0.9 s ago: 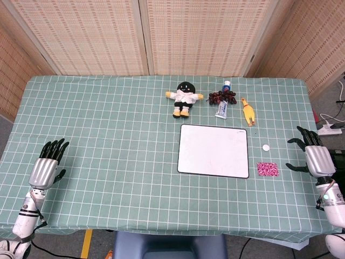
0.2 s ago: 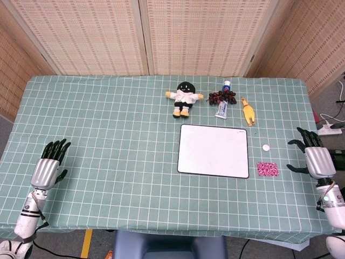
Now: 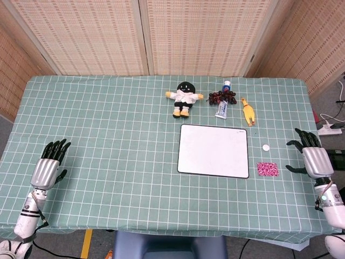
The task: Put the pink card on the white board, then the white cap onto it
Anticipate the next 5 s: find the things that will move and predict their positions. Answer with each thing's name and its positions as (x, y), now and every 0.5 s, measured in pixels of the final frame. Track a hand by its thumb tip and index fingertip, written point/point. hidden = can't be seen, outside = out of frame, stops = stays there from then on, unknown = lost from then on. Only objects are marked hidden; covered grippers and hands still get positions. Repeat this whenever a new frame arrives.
pink patterned card: (267, 169) (267, 169) (267, 169) (267, 169) (267, 169) (267, 169) (266, 168) (250, 155) (229, 151) (217, 151) (217, 151)
right robot hand: (286, 166)/(287, 144) (282, 173)/(281, 151) (279, 178)/(277, 157) (274, 179)/(272, 160) (272, 179)/(271, 160) (272, 178)/(271, 161) (271, 177)/(269, 161) (255, 162)/(253, 147) (234, 158)/(232, 143) (224, 159)/(219, 136) (255, 153)/(253, 133)

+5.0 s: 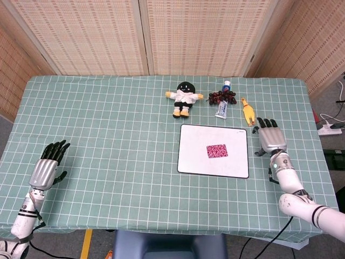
round white cap: hidden (266, 147) (266, 147) (266, 147) (266, 147) (266, 147) (266, 147) (266, 147) (240, 147) (227, 148) (224, 149)
right robot hand: (255, 153)/(253, 133) (274, 152)/(273, 138) (270, 152)/(270, 140) (268, 152)/(268, 142) (267, 152)/(267, 143) (266, 152)/(266, 143) (266, 152)/(266, 144) (266, 152)/(266, 144) (240, 152)/(239, 144) (228, 152)/(226, 144) (225, 155)/(223, 144)

